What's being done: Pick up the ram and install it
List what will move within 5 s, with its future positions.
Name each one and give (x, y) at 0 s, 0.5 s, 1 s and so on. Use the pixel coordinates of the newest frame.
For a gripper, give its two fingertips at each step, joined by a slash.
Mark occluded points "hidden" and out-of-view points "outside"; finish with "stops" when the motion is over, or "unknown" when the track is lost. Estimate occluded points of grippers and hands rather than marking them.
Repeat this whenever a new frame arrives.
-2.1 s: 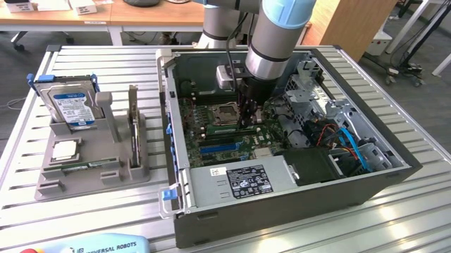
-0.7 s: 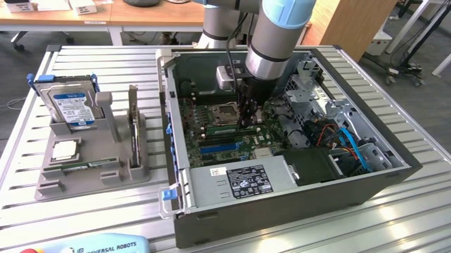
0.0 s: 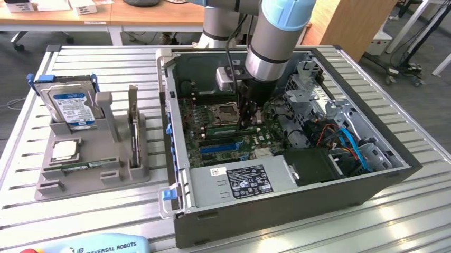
gripper: (241, 127)/(241, 128) (241, 127)/(241, 128) (241, 127)/(241, 128) (240, 125)/(242, 130) (240, 125)/(242, 130) (241, 124)/(242, 129) (242, 122)/(243, 126) (242, 120)/(244, 124) (243, 118)/(245, 123) stops

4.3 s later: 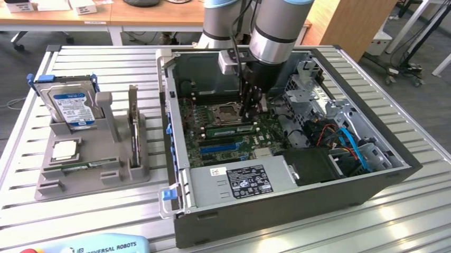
gripper: (243, 116)/(245, 121) (244, 116)/(245, 121) (244, 116)/(245, 121) (244, 117)/(245, 120) (244, 118)/(245, 118) (244, 118)/(245, 118) (245, 118)/(245, 118) (246, 118)/(246, 118) (248, 118)/(248, 118) (251, 118)/(251, 118) (254, 117)/(254, 117)

